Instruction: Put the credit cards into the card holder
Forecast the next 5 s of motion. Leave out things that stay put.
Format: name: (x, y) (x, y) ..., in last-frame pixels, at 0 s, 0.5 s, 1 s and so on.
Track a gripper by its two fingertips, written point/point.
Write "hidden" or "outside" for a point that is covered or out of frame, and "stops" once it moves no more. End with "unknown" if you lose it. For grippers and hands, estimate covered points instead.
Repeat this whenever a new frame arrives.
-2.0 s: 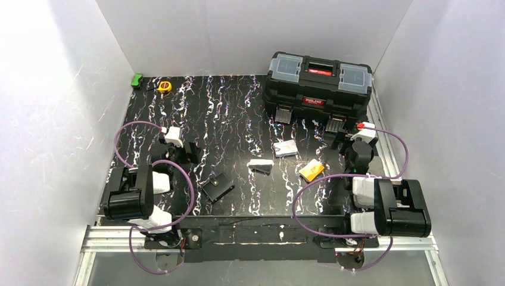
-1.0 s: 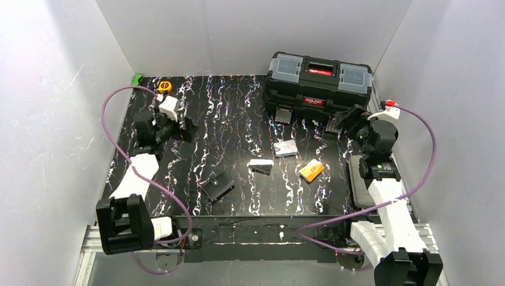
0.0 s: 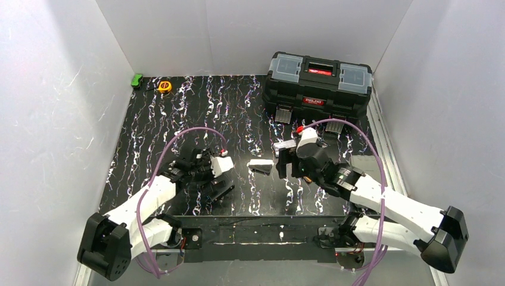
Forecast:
black card holder with clear sleeves: (218, 187) (219, 186) (221, 185) (223, 185) (223, 184) (228, 189) (250, 195) (250, 195) (251, 195) (258, 197) (267, 200)
left gripper: (211, 194)/(223, 183) (215, 194)/(226, 183) (217, 189)/(227, 181) (214, 183)/(225, 175) (203, 183)/(219, 172) (214, 189)/(227, 182) (236, 196)/(245, 188) (239, 194)/(247, 187) (238, 194)/(245, 186) (252, 197)/(259, 189) (263, 198)/(267, 189)
right gripper: (280, 177)/(294, 177) (278, 179)/(292, 179) (278, 183)/(292, 183) (279, 190)/(293, 189) (275, 192)/(289, 191) (277, 190)/(291, 190) (273, 204)/(284, 201) (263, 194)/(279, 194) (267, 190)/(282, 193) (272, 193)/(286, 195) (278, 195)/(290, 198)

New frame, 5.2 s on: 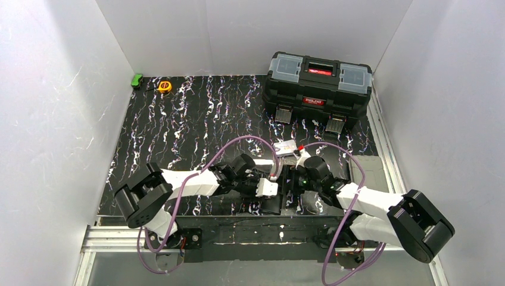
black card holder with clear sleeves: (271, 201) (272, 201) (273, 203) (273, 195) (274, 190) stops
left gripper: (266, 198)/(270, 190) (264, 198)/(268, 189) (260, 197)/(265, 188) (262, 192)/(275, 183) (264, 194)/(278, 183) (267, 191)/(280, 182) (269, 190)/(280, 181) stops
right gripper: (280, 196)/(292, 198) (281, 195)/(291, 197) (282, 194)/(288, 197) (282, 184)/(287, 186) (284, 179)/(289, 182) (284, 179)/(289, 182) (283, 179)/(288, 182) stops

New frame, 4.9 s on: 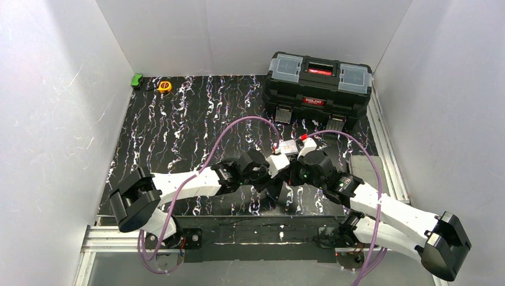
black card holder with clear sleeves: (274, 187) (275, 187) (274, 187) (273, 188) (267, 188) (259, 184) (256, 189) (252, 194) (247, 193) (243, 193) (243, 194)
left gripper: (263, 190)/(277, 179) (261, 189)/(276, 178) (262, 189)/(276, 178) (259, 188)/(274, 176) (247, 184)/(260, 173) (236, 182)/(248, 172) (231, 185)/(248, 176) (226, 187)/(247, 179) (223, 185)/(237, 178) (220, 186)/(229, 179) (219, 188)/(227, 182)
right gripper: (280, 177)/(285, 180) (280, 177)/(285, 180) (280, 177)/(285, 180) (279, 178)/(284, 181) (276, 182)/(283, 187) (273, 188)/(285, 197) (272, 192)/(286, 202) (270, 196)/(287, 206) (265, 194)/(279, 200) (262, 191)/(275, 196) (258, 191)/(271, 194)

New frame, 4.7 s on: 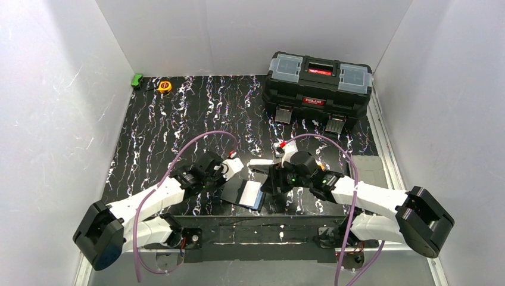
right gripper: (262, 190)/(275, 194) (255, 192)/(269, 194) (253, 194)/(267, 197) (252, 195)/(267, 198) (253, 195)/(268, 198) (255, 197)/(269, 199) (255, 198)/(269, 200) (253, 197)/(267, 199) (249, 195)/(264, 196) (244, 193)/(258, 193) (238, 191)/(252, 191)

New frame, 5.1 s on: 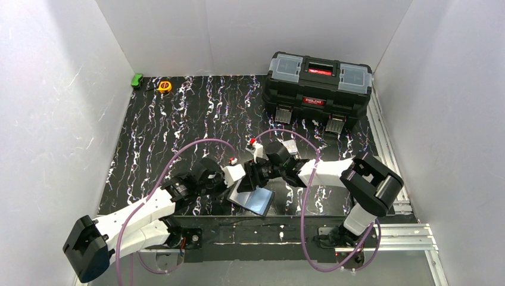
left gripper: (221, 194)/(230, 187) (220, 197)/(228, 190) (220, 199)/(227, 192) (219, 202)/(226, 194) (221, 201)/(227, 193) (224, 200)/(229, 192) stops
right gripper: (238, 191)/(252, 190) (238, 190)/(251, 189) (238, 189)/(251, 188) (238, 187)/(250, 187) (240, 186)/(251, 187) (241, 185)/(253, 186) (244, 185)/(256, 185) (247, 189)/(261, 188) (251, 194)/(265, 193) stops

